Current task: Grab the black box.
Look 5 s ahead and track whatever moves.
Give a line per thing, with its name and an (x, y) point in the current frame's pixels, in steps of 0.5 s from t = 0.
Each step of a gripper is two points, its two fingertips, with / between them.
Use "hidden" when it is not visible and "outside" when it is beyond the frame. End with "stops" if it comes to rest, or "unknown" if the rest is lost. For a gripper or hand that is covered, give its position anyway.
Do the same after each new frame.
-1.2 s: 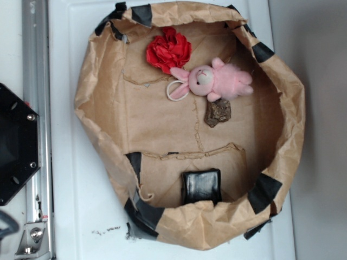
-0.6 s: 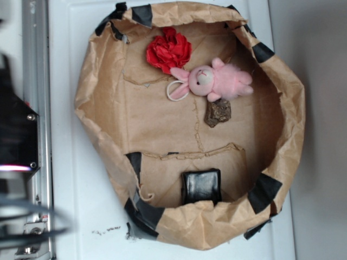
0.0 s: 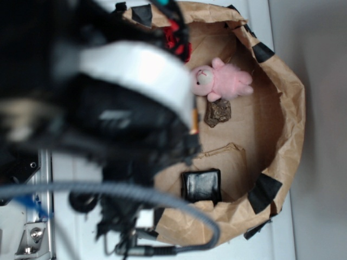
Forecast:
robot's right gripper: (142, 145)/(134, 225) (203, 135)/(183, 198) (212, 134)/(190, 194) (225, 134)/(203, 187) (229, 151)/(198, 196) (220, 159)/(181, 190) (203, 163)/(160, 188) (190, 182)/(144, 202) (205, 196)/(159, 220) (215, 210)/(167, 234) (215, 207)/(170, 227)

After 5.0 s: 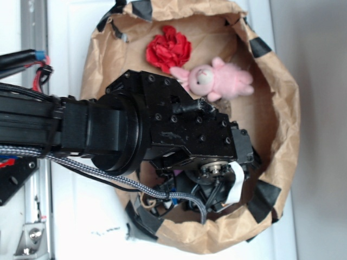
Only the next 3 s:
black box: hidden hidden hidden hidden hidden (214, 139) (203, 123)
robot's right gripper: (215, 207)/(170, 227) (216, 203)/(172, 222) (215, 202)/(174, 220) (213, 200)/(173, 220) (223, 151)/(183, 187) (222, 144)/(189, 190) (204, 113)/(187, 171)

